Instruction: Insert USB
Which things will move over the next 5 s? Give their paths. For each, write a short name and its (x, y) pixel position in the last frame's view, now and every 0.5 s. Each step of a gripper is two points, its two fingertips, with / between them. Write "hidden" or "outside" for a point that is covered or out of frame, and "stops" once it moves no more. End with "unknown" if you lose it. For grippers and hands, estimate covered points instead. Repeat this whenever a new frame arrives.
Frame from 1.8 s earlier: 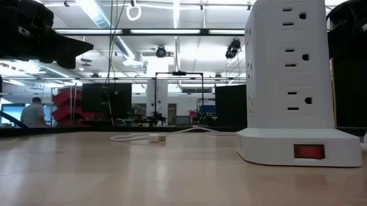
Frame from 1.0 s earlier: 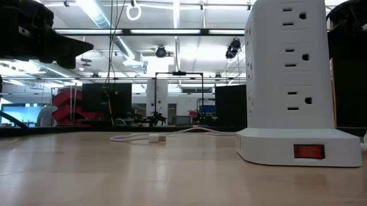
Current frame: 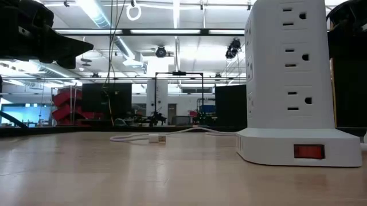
robot's right gripper: (298, 48)/(298, 48) (298, 48)/(298, 48) (298, 48)/(298, 48) (298, 48)/(298, 48) (295, 48)/(295, 48) (299, 28)/(299, 29) (283, 28)/(283, 29) (280, 70)/(280, 70) (266, 91)/(266, 91) (219, 46)/(219, 46) (175, 93)/(173, 93)

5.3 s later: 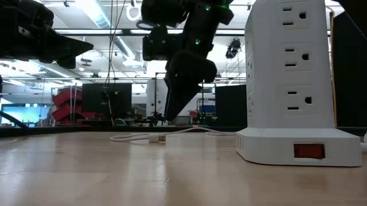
white USB cable: (169, 136) (169, 136) (169, 136) (166, 133) (148, 120) (140, 106) (147, 102) (157, 100) (168, 98) stops
robot's left gripper: (90, 48)/(90, 48) (90, 48)/(90, 48) (90, 45)/(90, 45) (90, 44)/(90, 44) (90, 40)/(90, 40) (90, 27)/(90, 27) (92, 21)/(92, 21) (119, 29)/(119, 29) (149, 22)/(149, 6) (151, 20)/(152, 7) (152, 21)/(152, 19)
robot's right gripper: (169, 119)/(168, 117) (163, 131)/(162, 130) (159, 137)/(159, 135) (161, 142)/(161, 142) (132, 80)/(132, 80) (113, 20)/(113, 20) (150, 26)/(150, 26) (154, 20)/(154, 20) (150, 14)/(150, 14) (150, 17)/(150, 17) (149, 18)/(149, 18)

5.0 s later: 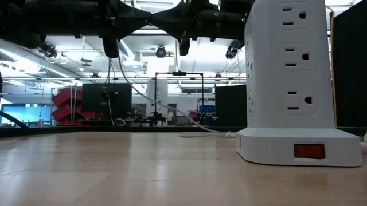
robot's left gripper: (152, 21)/(152, 19) (151, 19)/(152, 15) (147, 12)/(148, 8) (146, 21)/(147, 16) (146, 28)/(147, 19) (145, 27)/(145, 27) (163, 12)/(163, 12) (162, 17)/(162, 17) (160, 20)/(161, 15) (152, 25)/(154, 16) (158, 31)/(160, 23)
robot's right gripper: (149, 18)/(149, 18) (149, 18)/(149, 18) (149, 20)/(149, 20) (149, 19)/(149, 19) (149, 19)/(149, 19) (155, 32)/(155, 32) (153, 28)/(153, 37) (153, 31)/(153, 31) stops

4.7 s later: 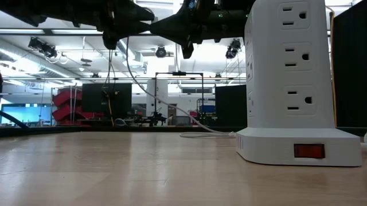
robot's left gripper: (152, 26)/(154, 18) (159, 30)/(162, 22) (159, 27)/(161, 21) (160, 25)/(160, 25) (155, 11)/(155, 11) (162, 6)/(162, 6) (165, 2)/(165, 2) (165, 4)/outside (165, 7)/(165, 4) (165, 6)/(165, 6) (164, 2)/(164, 2)
robot's right gripper: (152, 29)/(152, 29) (152, 29)/(152, 29) (152, 29)/(152, 29) (152, 29)/(152, 29) (166, 3)/(165, 12) (158, 4)/(157, 15) (159, 13)/(158, 15) (159, 16)/(159, 16) (159, 16)/(159, 16) (159, 17)/(159, 17) (161, 11)/(161, 16)

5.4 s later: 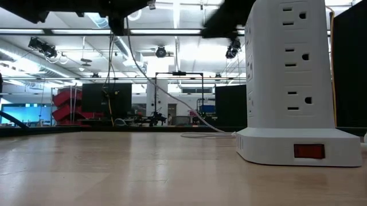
white USB cable: (175, 90) (170, 98) (165, 104) (165, 105) (165, 105) (174, 99) (184, 93) (197, 88) (211, 86) stops
robot's left gripper: outside (143, 26)/(143, 26) (137, 33)/(137, 33) (136, 35)/(136, 35) (136, 35)/(136, 35) (136, 32)/(136, 32) outside outside outside outside outside
robot's right gripper: (205, 27)/(204, 36) (275, 115)/(277, 115) (291, 124)/(292, 123) (301, 138)/(302, 136) (282, 119)/(281, 121) (244, 36)/(238, 46) (234, 25)/(225, 35) (226, 4)/(213, 14) (226, 6)/(214, 16) (223, 5)/(210, 15) (222, 1)/(209, 10)

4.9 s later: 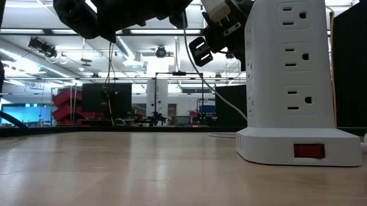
white USB cable: (210, 86) (210, 86) (210, 86) (209, 86) (209, 86) (209, 87) (209, 88) (198, 94) (199, 95) (199, 96) (192, 99)
white USB wall charger: (215, 5) (215, 5) (215, 5) (213, 6) (214, 5) (216, 4) (213, 6) (228, 84) (241, 92) (254, 100) hidden
robot's left gripper: outside outside outside outside outside outside outside (186, 11)/(186, 11) (186, 10)/(186, 10) (187, 15)/(187, 15) (171, 33)/(171, 33)
robot's right gripper: (222, 1)/(209, 11) outside/(209, 9) outside/(208, 8) outside/(208, 8) outside/(209, 8) outside/(209, 7) (219, 4)/(207, 13) (233, 80)/(230, 91) (269, 124)/(271, 134) (268, 113)/(268, 123) (289, 117)/(290, 127)

